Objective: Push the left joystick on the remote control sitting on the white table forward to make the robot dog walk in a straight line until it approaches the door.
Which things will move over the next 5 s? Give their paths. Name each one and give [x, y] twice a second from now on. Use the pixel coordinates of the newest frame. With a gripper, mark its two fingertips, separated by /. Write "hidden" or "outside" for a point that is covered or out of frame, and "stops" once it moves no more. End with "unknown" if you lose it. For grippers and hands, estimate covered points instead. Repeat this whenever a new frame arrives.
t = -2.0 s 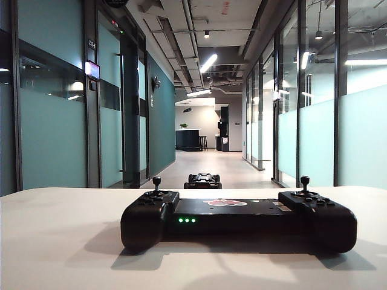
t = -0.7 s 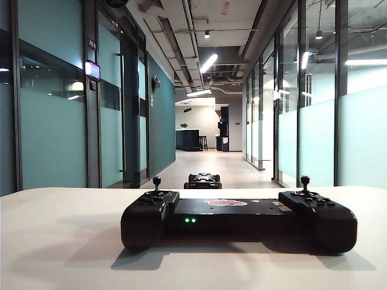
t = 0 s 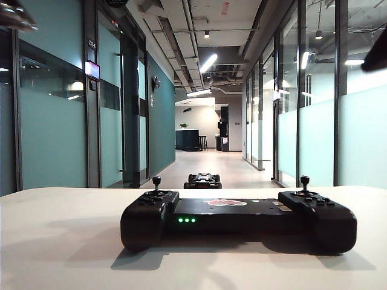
black remote control: [239, 221] [239, 221] [238, 219] [237, 216] [237, 216] [237, 217] [237, 217] [228, 217] [223, 213] [227, 208] [245, 208]
robot's left gripper: [29, 25]/[29, 25] [53, 45]/[53, 45] [54, 43]/[54, 43] [56, 42]/[56, 42] [56, 42]/[56, 42] [56, 42]/[56, 42] [56, 41]/[56, 41] [56, 42]/[56, 42] [55, 44]/[55, 44] [83, 66]/[83, 66] [114, 107]/[114, 107]
robot's right gripper: [374, 70]/[375, 70] [353, 124]/[381, 132] [300, 179]/[364, 190] [281, 211]/[345, 220] [293, 187]/[363, 194] [285, 205]/[354, 214] [275, 215]/[342, 224] [288, 220]/[333, 225] [294, 218]/[328, 221] [293, 211]/[328, 217] [310, 207]/[345, 211]

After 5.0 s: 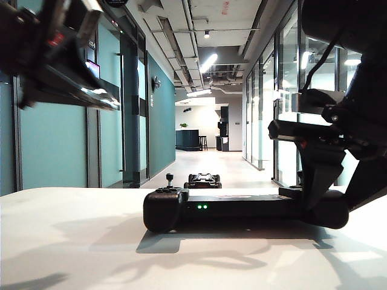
robot's left gripper: [116, 108]/[116, 108] [159, 170]/[159, 170] [169, 179]/[169, 179] [174, 185]/[174, 185] [181, 180]/[181, 180] [189, 188]/[189, 188] [181, 186]/[181, 186] [182, 184]/[182, 184] [185, 181]/[185, 181] [185, 187]/[185, 187] [185, 187]/[185, 187]

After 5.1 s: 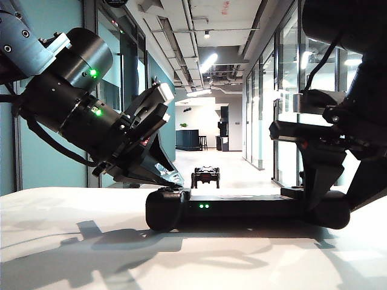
robot dog: [206, 176] [208, 172] [210, 169] [211, 167] [214, 165] [215, 163] stops
robot's left gripper: [185, 186]/[185, 186] [186, 186]/[186, 186] [186, 186]/[186, 186] [186, 186]/[186, 186] [186, 186]/[186, 186] [186, 177]/[186, 177] [172, 125]/[172, 125] [93, 67]/[93, 67] [75, 43]/[75, 43] outside outside
robot's right gripper: [310, 208]/[346, 211] [310, 208]/[345, 211] [310, 208]/[346, 211] [310, 208]/[346, 211] [310, 208]/[345, 211] [310, 208]/[346, 211] [310, 208]/[346, 211] [311, 208]/[346, 210] [303, 193]/[352, 197] [345, 83]/[346, 83] outside

